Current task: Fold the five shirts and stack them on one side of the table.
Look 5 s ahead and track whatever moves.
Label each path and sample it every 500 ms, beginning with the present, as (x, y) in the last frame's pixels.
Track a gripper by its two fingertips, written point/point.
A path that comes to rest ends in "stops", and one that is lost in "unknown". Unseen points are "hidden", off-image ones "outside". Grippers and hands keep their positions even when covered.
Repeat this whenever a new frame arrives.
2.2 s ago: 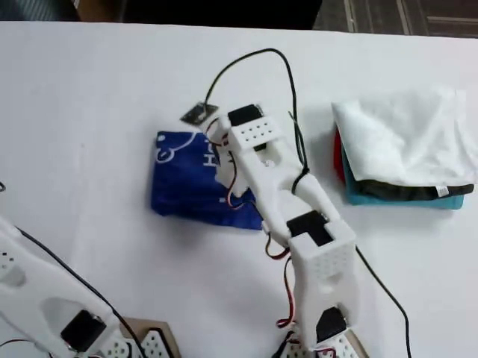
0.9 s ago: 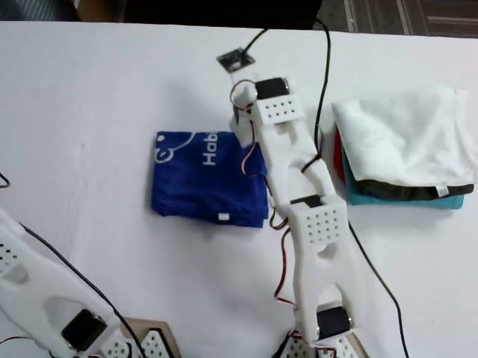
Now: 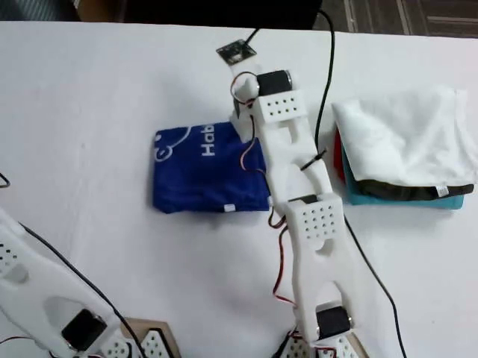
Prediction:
folded blue shirt: (211, 169) (211, 169) (211, 169) (210, 173) (210, 173) (212, 172) (212, 172) (212, 173) (281, 140) (350, 107) (380, 106)
right gripper: (261, 145)/(268, 142) (252, 146)/(275, 142) (246, 155)/(274, 151) (251, 166)/(261, 164) (239, 150)/(264, 145) (252, 165)/(268, 163) (249, 168)/(258, 165) (254, 166)/(261, 163) (317, 150)/(323, 147) (380, 134)/(386, 131) (415, 129)/(421, 125)

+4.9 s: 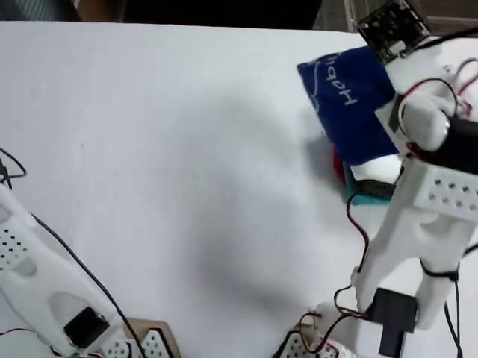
folded blue shirt: (374, 104) (401, 115) (412, 123) (413, 125) stops
right gripper: (411, 128)/(417, 125) (434, 131)/(440, 128) (446, 137)/(452, 134) (451, 135)/(464, 130) (432, 138)/(448, 133) (407, 157)/(419, 153) (410, 181)/(418, 179) (386, 206)/(394, 206) (361, 227)/(369, 227) (336, 248)/(343, 248) (326, 257)/(333, 257)

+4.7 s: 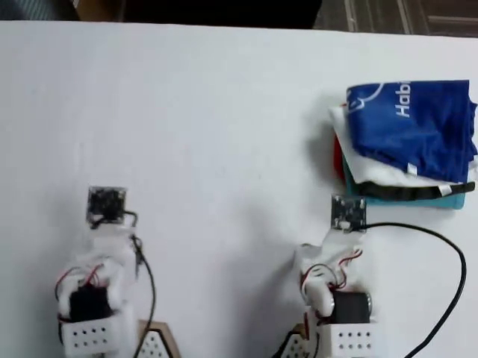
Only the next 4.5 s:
left gripper: (119, 260)/(126, 260) (127, 259)/(133, 259) (134, 258)/(141, 259) stops

